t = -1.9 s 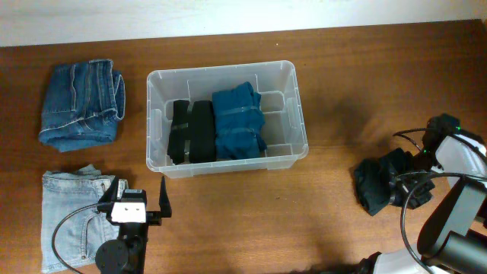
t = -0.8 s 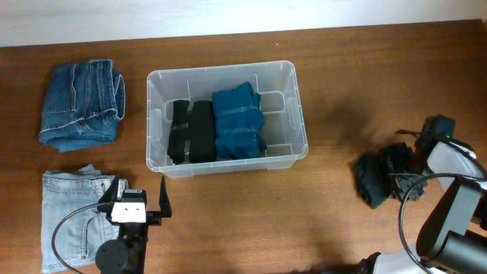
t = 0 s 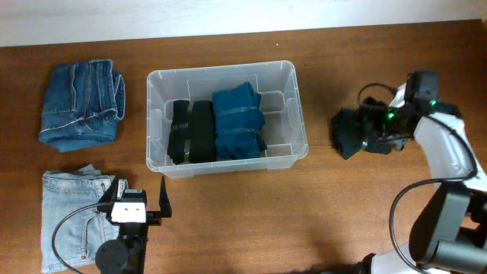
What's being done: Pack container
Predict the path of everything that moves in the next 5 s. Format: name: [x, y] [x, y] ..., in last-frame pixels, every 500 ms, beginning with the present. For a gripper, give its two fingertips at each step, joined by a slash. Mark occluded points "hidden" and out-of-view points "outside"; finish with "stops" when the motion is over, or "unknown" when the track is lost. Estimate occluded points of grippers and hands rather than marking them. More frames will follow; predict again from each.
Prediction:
small black rolled garment: [361, 133] [361, 133] [361, 133] [361, 133] [356, 133] [351, 134] [346, 128] [339, 101] [332, 73] [288, 84] [285, 91]
right gripper: [361, 118]/[365, 142] [389, 113]/[393, 124] [373, 119]/[380, 132] [367, 126]/[373, 137] [365, 128]/[370, 138] [364, 130]/[367, 139] [361, 126]/[363, 134] [354, 96]/[355, 106] [347, 67]/[347, 77] [298, 72]/[299, 81] [287, 79]/[291, 88]

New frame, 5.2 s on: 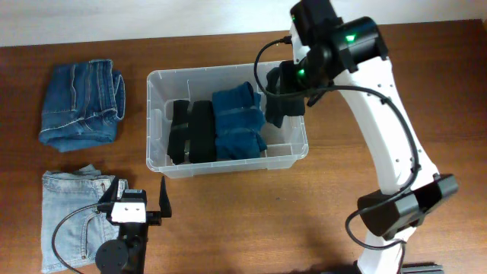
small black rolled garment: [284, 94] [275, 100] [273, 99] [271, 98] [271, 99] [273, 111] [276, 122] [279, 132] stops
right gripper: [283, 82]/[288, 91] [270, 91]/[279, 96] [268, 91]/[277, 95] [266, 91]/[275, 95] [265, 94]/[275, 96] [268, 106]/[278, 107] [271, 119]/[281, 117] [274, 129]/[283, 126] [274, 129]/[283, 126] [273, 129]/[282, 126] [274, 132]/[284, 129]

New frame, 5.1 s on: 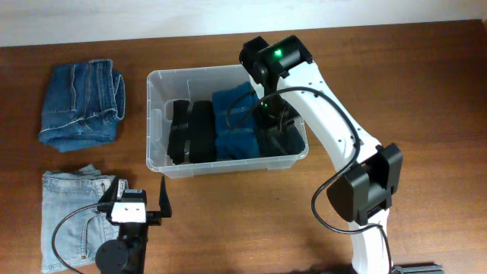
small black rolled garment: [280, 133] [283, 130] [280, 126] [279, 125] [279, 125] [279, 125] [278, 125] [278, 123] [278, 117] stops
right gripper: [274, 133]/[284, 130] [278, 135]/[289, 132] [271, 124]/[289, 125] [265, 112]/[287, 113] [261, 100]/[285, 101] [267, 109]/[287, 111] [273, 118]/[289, 122] [273, 117]/[287, 121] [269, 110]/[285, 113] [268, 107]/[285, 109] [265, 102]/[287, 105]

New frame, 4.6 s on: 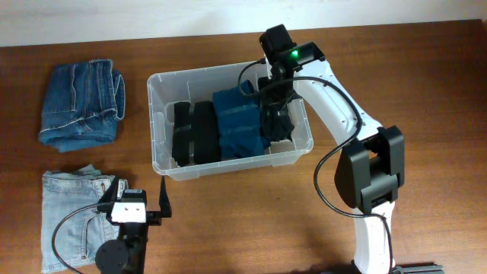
right gripper: [268, 107]/[285, 109] [264, 101]/[288, 104] [289, 74]/[302, 94] [314, 47]/[316, 84] [331, 84]/[334, 122] [349, 121]/[352, 160] [369, 153]/[371, 193] [375, 163]/[392, 190] [352, 164]/[400, 164] [338, 162]/[386, 155] [333, 165]/[380, 155]

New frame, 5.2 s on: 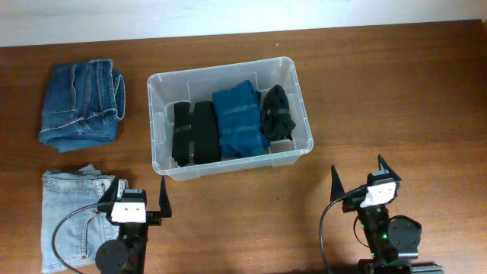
left gripper: [116, 177]/[163, 176] [116, 177]/[163, 176] [116, 177]/[163, 176] [116, 177]/[163, 176] [116, 177]/[163, 176] [116, 177]/[163, 176] [116, 177]/[163, 176] [116, 177]/[163, 176] [84, 156]/[142, 156] [78, 89]/[93, 116] [60, 71]/[68, 97]

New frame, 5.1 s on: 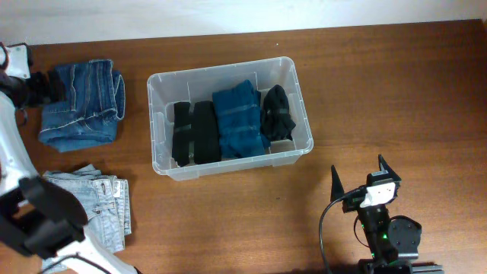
folded dark blue jeans: [82, 105] [82, 105] [82, 105] [83, 105] [88, 104] [93, 101] [97, 99] [104, 95] [109, 91] [109, 88] [82, 60]
left gripper: [55, 71]/[64, 94] [55, 97]/[53, 111] [65, 113]/[54, 121] [73, 115]/[62, 124] [76, 116]/[67, 124] [82, 114]/[74, 122] [88, 107]/[81, 116] [93, 107]/[88, 113] [95, 104]/[91, 109] [92, 93]/[89, 98] [67, 56]/[65, 62]

